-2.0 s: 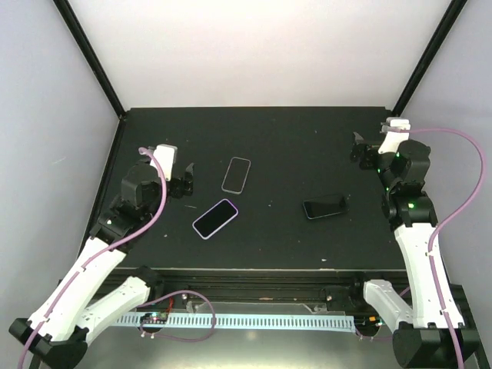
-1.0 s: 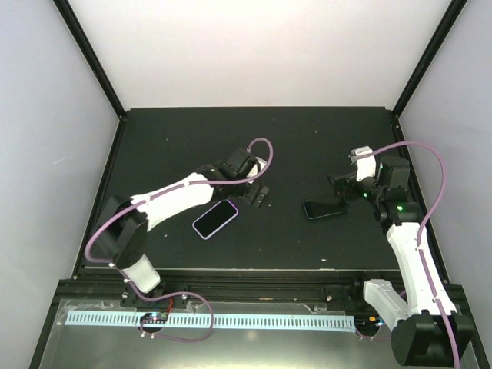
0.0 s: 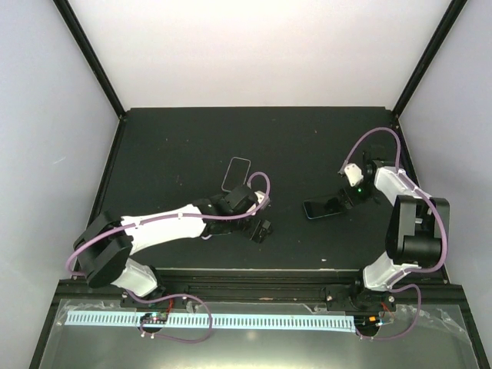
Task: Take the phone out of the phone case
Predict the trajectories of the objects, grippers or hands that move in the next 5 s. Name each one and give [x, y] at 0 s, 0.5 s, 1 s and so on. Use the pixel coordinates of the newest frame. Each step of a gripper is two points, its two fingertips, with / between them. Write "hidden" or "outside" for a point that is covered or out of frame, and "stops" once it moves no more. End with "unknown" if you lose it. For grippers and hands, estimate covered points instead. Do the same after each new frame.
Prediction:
teal-edged phone: [324, 207] [316, 208] [283, 212] [282, 212] [281, 213] [276, 220] [281, 218] [279, 220] [279, 215] [281, 204] [282, 201]
black phone case: [324, 207] [316, 208] [283, 212] [282, 212] [281, 213] [276, 220] [281, 218] [279, 220] [279, 215] [281, 204] [282, 201]
robot's left gripper: [250, 219]/[271, 232] [253, 221]/[274, 233] [237, 216]/[261, 226] [235, 225]/[259, 234] [235, 224]/[259, 233] [226, 220]/[251, 228] [224, 222]/[249, 230] [223, 224]/[248, 232] [221, 225]/[246, 233] [228, 217]/[251, 220] [249, 197]/[263, 193]
robot's right gripper: [342, 203]/[359, 195] [329, 219]/[344, 210] [289, 241]/[297, 224] [287, 207]/[303, 189] [274, 215]/[288, 198] [268, 228]/[279, 206] [278, 226]/[290, 204] [280, 232]/[290, 211] [282, 230]/[292, 212] [285, 220]/[296, 203] [280, 215]/[292, 199]

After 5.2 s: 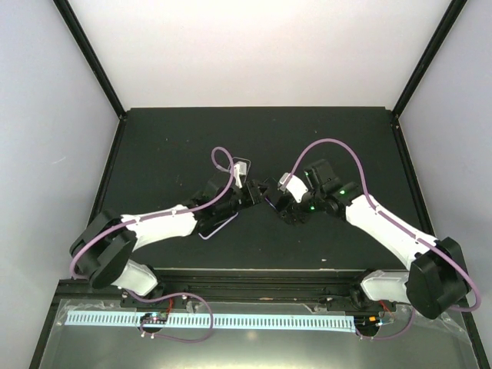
teal-edged phone: [283, 199] [284, 201] [275, 207] [262, 216] [262, 216] [263, 214] [261, 209] [257, 213] stops
black phone case: [283, 199] [284, 201] [275, 207] [262, 216] [262, 216] [263, 214] [261, 209] [257, 213] stops
robot's left gripper: [262, 191]/[271, 187] [275, 188]/[277, 188] [265, 191]/[267, 191] [259, 203]/[259, 205] [260, 201]/[260, 203] [259, 195]/[261, 203] [259, 200]/[259, 202] [254, 205]/[254, 206] [252, 208]/[252, 210] [250, 205]/[250, 207] [251, 204]/[251, 205]
robot's right gripper: [279, 215]/[291, 199] [280, 214]/[292, 198] [277, 214]/[290, 190] [270, 224]/[271, 213] [273, 228]/[273, 224] [273, 225]/[273, 223] [273, 220]/[273, 219] [280, 227]/[279, 211] [278, 235]/[276, 217] [280, 240]/[277, 222] [278, 240]/[277, 226]

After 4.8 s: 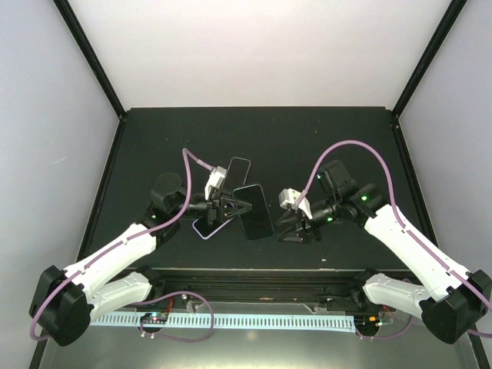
teal-edged phone: [254, 212] [253, 212] [251, 216] [250, 221] [248, 223] [249, 220] [249, 219] [248, 213] [247, 209] [246, 206] [252, 202]
black phone case: [254, 212] [253, 212] [251, 216] [250, 221] [248, 223] [249, 220] [249, 219] [248, 213] [247, 209] [246, 206] [252, 202]
robot's left gripper: [250, 204]/[250, 206] [250, 204]/[250, 206] [248, 208]/[248, 210] [247, 213]/[247, 214] [245, 214]/[245, 215] [247, 213]/[246, 214] [247, 212]/[246, 213] [246, 207]/[245, 208] [245, 203]/[244, 204] [243, 200]/[243, 202] [251, 195]/[251, 196]
robot's right gripper: [278, 239]/[277, 225] [276, 238]/[274, 227] [270, 241]/[268, 232] [269, 249]/[266, 241] [270, 248]/[267, 241] [272, 245]/[269, 238] [273, 240]/[270, 233] [271, 229]/[270, 221] [268, 222]/[269, 210] [263, 219]/[264, 207] [262, 213]/[262, 209]

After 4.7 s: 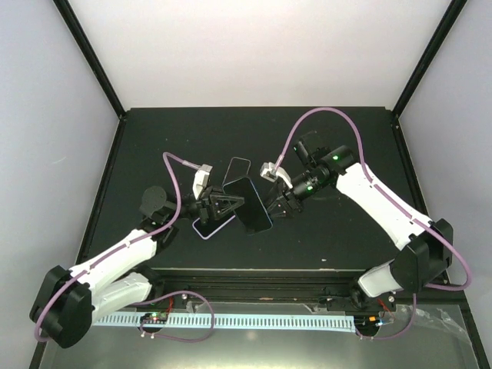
teal-edged phone: [248, 205] [255, 200] [277, 197] [290, 197] [294, 199] [293, 199] [292, 197] [293, 193] [293, 192] [276, 185] [263, 181]
black phone case: [248, 205] [256, 200] [278, 197] [292, 197] [297, 199] [296, 199] [296, 196] [298, 192] [300, 191] [309, 181] [326, 166]
robot's left gripper: [245, 199]/[245, 201] [255, 189]/[256, 194] [237, 178]/[251, 179] [255, 207]/[269, 214] [278, 211]/[291, 222] [286, 210]/[296, 218] [283, 204]/[295, 214] [285, 199]/[293, 205] [282, 198]/[284, 199] [260, 192]/[262, 193] [254, 191]/[257, 192]
robot's right gripper: [261, 217]/[261, 207] [266, 210]/[266, 210] [283, 205]/[283, 204] [298, 201]/[299, 201] [297, 206]/[298, 206] [296, 208]/[297, 208] [294, 207]/[295, 207] [293, 201]/[294, 201] [290, 199]/[291, 199] [307, 196]/[308, 196] [332, 171]/[333, 171]

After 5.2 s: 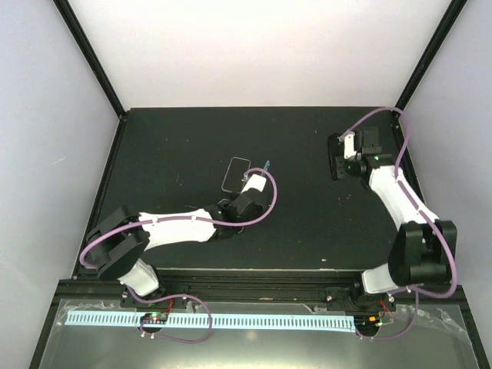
teal-edged phone: [262, 182] [273, 177] [276, 176] [284, 177] stops
black phone case: [335, 157] [341, 177] stops
robot's left gripper: [253, 192]/[255, 193] [266, 184]/[268, 185] [272, 182]/[274, 184] [279, 182]/[282, 184] [281, 185]/[290, 192] [256, 176]/[280, 191] [221, 178]/[246, 185] [221, 175]/[245, 182] [227, 171]/[247, 176] [221, 179]/[244, 185] [224, 179]/[243, 184]
robot's right gripper: [341, 165]/[342, 165] [346, 181]/[353, 181] [348, 165]/[363, 165] [343, 167]/[358, 168] [341, 165]/[357, 164] [334, 174]/[353, 169] [328, 182]/[346, 175] [326, 183]/[344, 175] stops

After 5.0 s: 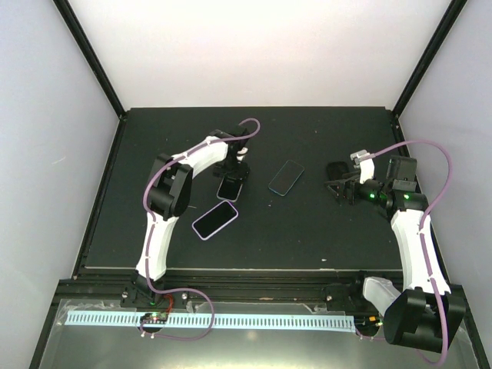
phone in clear case: [231, 184] [238, 175] [249, 169] [245, 168] [248, 175] [259, 203] [263, 222] [258, 219] [249, 190] [241, 157] [243, 153]
robot's left gripper: [224, 178]/[243, 184] [230, 165]/[251, 166] [243, 166]/[261, 162] [235, 166]/[252, 160] [223, 161]/[245, 157] [219, 181]/[235, 199] [239, 209]/[243, 220] [243, 220]/[243, 222] [223, 192]/[225, 194] [225, 164]/[226, 165] [226, 163]/[226, 163]
robot's right gripper: [325, 184]/[343, 177] [311, 182]/[325, 173] [260, 181]/[270, 171] [251, 178]/[255, 176] [255, 182]/[256, 181] [271, 209]/[271, 208] [273, 229]/[273, 228] [272, 231]/[270, 222] [283, 187]/[296, 167] [271, 164]/[276, 154] [267, 145]/[267, 143]

